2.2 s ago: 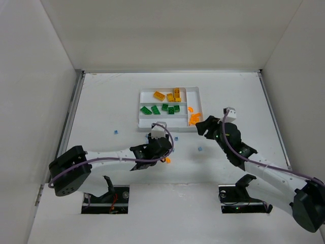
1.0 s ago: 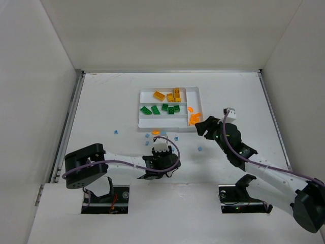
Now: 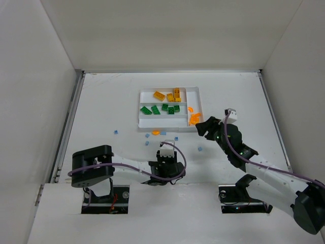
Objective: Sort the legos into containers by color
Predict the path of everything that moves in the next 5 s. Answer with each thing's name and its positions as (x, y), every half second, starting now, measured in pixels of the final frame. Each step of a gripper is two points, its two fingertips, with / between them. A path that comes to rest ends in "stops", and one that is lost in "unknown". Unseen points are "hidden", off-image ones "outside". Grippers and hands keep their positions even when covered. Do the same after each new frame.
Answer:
robot's left gripper: (168, 160)/(174, 160) (171, 159)/(174, 160) (174, 142)/(178, 142) (195, 118)/(198, 118) (190, 117)/(198, 118) (148, 126)/(156, 126) (136, 130)/(143, 129) (133, 130)/(140, 129) stops
robot's right gripper: (196, 124)/(205, 126) (198, 123)/(206, 125) (214, 122)/(216, 123) (218, 121)/(220, 123) (215, 123)/(217, 124) (176, 136)/(180, 135) (161, 129)/(161, 129) (156, 132)/(156, 132) (155, 144)/(155, 144) (158, 132)/(161, 132) (154, 131)/(157, 130)

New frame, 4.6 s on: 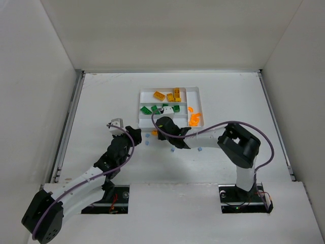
robot's left gripper: (132, 130)/(139, 129) (133, 131)/(140, 129) (133, 131)/(140, 129) (134, 131)/(140, 130) (134, 131)/(140, 130) (133, 131)/(140, 130) (132, 131)/(139, 129) (131, 130)/(139, 128) (131, 130)/(139, 128) (123, 132)/(131, 129) (112, 135)/(119, 131)
robot's right gripper: (158, 132)/(161, 131) (154, 132)/(157, 132) (151, 144)/(155, 143) (151, 143)/(160, 142) (148, 144)/(157, 142) (151, 143)/(161, 141) (153, 141)/(160, 139) (156, 142)/(161, 140) (178, 116)/(183, 116) (191, 113)/(198, 113) (186, 118)/(190, 118)

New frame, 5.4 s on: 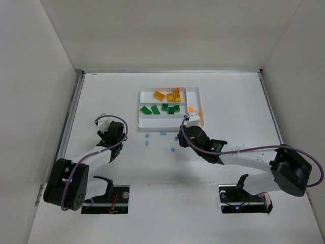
small blue lego: (173, 149) (173, 149) hidden hidden hidden hidden hidden hidden hidden (169, 125) (169, 125)
robot's left gripper: (111, 136)/(117, 132) (114, 132)/(117, 129) (118, 128)/(120, 127) (139, 119)/(142, 118) (148, 119)/(150, 118) (145, 119)/(151, 118) (139, 134)/(145, 133) (143, 141)/(149, 140) (143, 143)/(149, 143) (146, 142)/(149, 142) (150, 126)/(152, 126)
robot's right gripper: (178, 135)/(181, 134) (173, 136)/(177, 135) (160, 149)/(168, 145) (158, 150)/(163, 147) (166, 150)/(175, 147) (169, 152)/(178, 149) (171, 148)/(173, 147) (168, 129)/(171, 128) (166, 121)/(171, 120) (171, 129)/(177, 128) (173, 138)/(180, 137)

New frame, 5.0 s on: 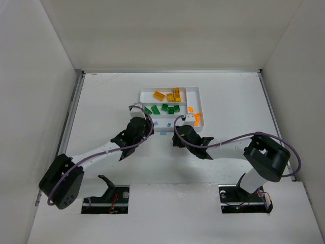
small blue lego: hidden (147, 135) (147, 135) (147, 135) hidden hidden hidden hidden hidden (165, 126) (165, 126)
robot's left gripper: (150, 124)/(153, 124) (149, 120)/(154, 119) (143, 127)/(149, 126) (139, 139)/(147, 138) (142, 138)/(149, 138) (143, 134)/(151, 134) (147, 132)/(150, 132) (150, 120)/(153, 120) (152, 120)/(156, 119) (150, 123)/(157, 122) (150, 137)/(156, 137)
robot's right gripper: (173, 138)/(180, 138) (174, 139)/(179, 139) (174, 135)/(176, 135) (168, 119)/(173, 119) (179, 129)/(184, 129) (194, 144)/(199, 145) (197, 148)/(204, 149) (197, 148)/(204, 150) (198, 148)/(203, 149) (198, 148)/(201, 148) (178, 124)/(180, 124)

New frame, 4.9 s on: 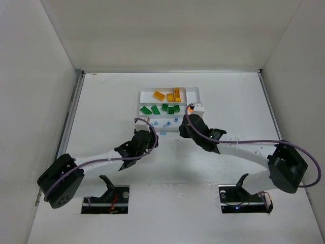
robot's left gripper: (151, 136)/(157, 136) (145, 139)/(151, 139) (143, 139)/(150, 138) (143, 139)/(150, 138) (143, 139)/(150, 138) (144, 140)/(151, 139) (145, 140)/(151, 139) (145, 140)/(151, 139) (145, 140)/(151, 139) (146, 141)/(152, 140) (142, 135)/(148, 135)
robot's right gripper: (180, 128)/(183, 128) (169, 119)/(176, 119) (164, 131)/(164, 131) (163, 134)/(163, 134) (164, 134)/(164, 134) (166, 132)/(166, 132) (166, 130)/(166, 130) (165, 130)/(165, 130) (163, 132)/(163, 132) (164, 151)/(165, 151) (161, 152)/(171, 148)

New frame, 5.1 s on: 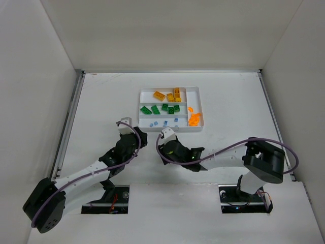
robot's left gripper: (140, 134)/(146, 133) (137, 133)/(143, 132) (136, 133)/(142, 132) (135, 133)/(142, 132) (134, 134)/(140, 133) (133, 135)/(139, 134) (132, 136)/(139, 134) (130, 136)/(139, 133) (125, 138)/(142, 133) (124, 139)/(140, 133) (123, 139)/(138, 133)
robot's right gripper: (161, 154)/(170, 148) (161, 149)/(167, 144) (160, 150)/(164, 148) (162, 151)/(164, 150) (161, 137)/(163, 136) (156, 151)/(163, 148) (160, 151)/(163, 150) (161, 151)/(163, 150) (164, 147)/(166, 146) (166, 122)/(168, 121) (166, 120)/(170, 119)

